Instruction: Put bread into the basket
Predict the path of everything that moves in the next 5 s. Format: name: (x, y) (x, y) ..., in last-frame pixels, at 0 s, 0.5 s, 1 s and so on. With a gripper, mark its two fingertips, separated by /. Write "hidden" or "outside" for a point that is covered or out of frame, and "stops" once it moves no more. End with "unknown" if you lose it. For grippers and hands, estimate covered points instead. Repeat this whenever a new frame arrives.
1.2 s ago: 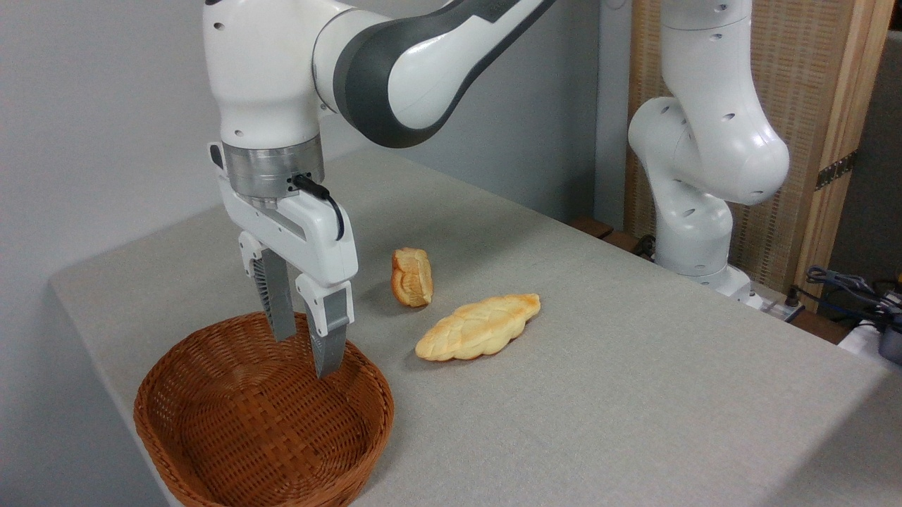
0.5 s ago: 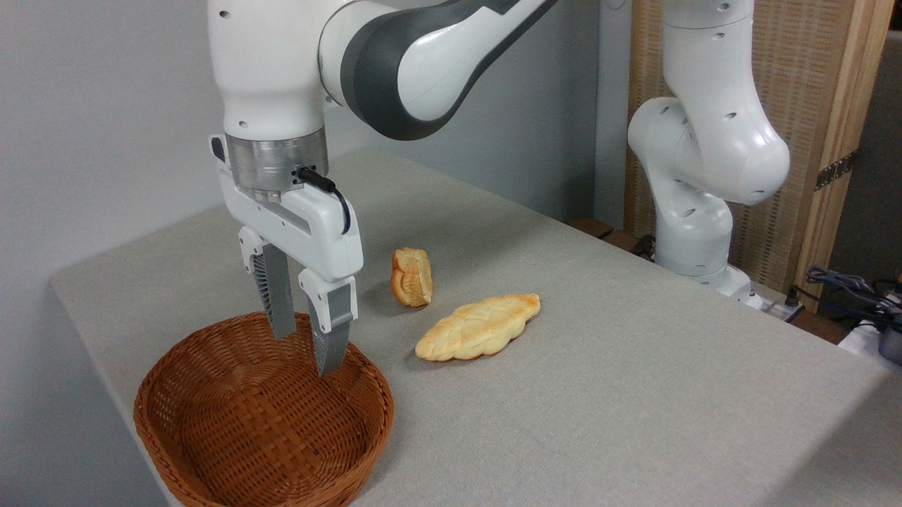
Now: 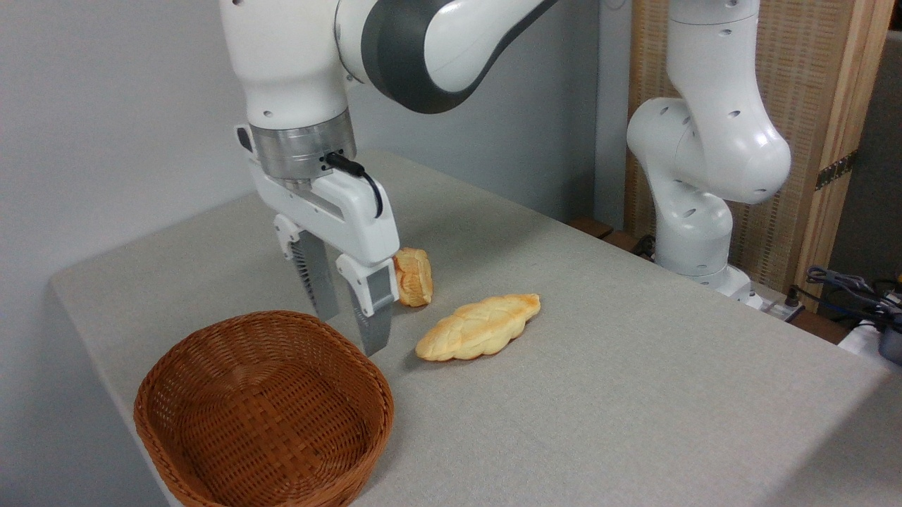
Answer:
long braided bread: (478, 327) (478, 327) (478, 327) (478, 327) (478, 327) (478, 327) (477, 327) (474, 325) (469, 323) (424, 311) (373, 321)
robot gripper: (371, 355)/(326, 320) (428, 344)/(389, 306) (467, 348)/(433, 308) (482, 356)/(450, 315) (479, 354)/(452, 319) (479, 356)/(453, 323) (477, 354)/(455, 326) (472, 348)/(454, 324) (468, 342)/(450, 318) (421, 331)/(404, 306) (374, 341)/(351, 313)

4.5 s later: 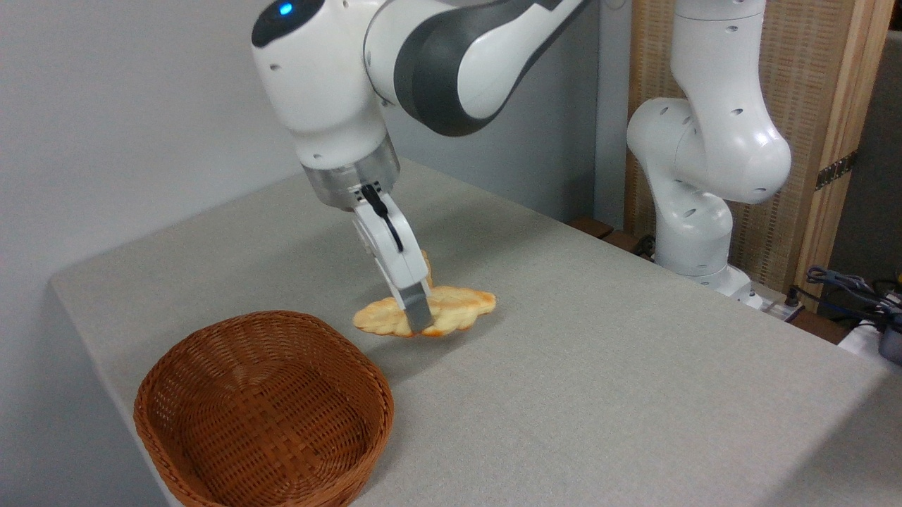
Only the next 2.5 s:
long braided bread: (424, 311) (373, 321) (321, 331) (284, 337) (274, 377) (287, 434)
robot gripper: (421, 331)/(404, 306) (374, 341)/(351, 313) (326, 351)/(298, 320) (291, 358)/(258, 326) (277, 364)/(232, 326) (282, 370)/(224, 324)

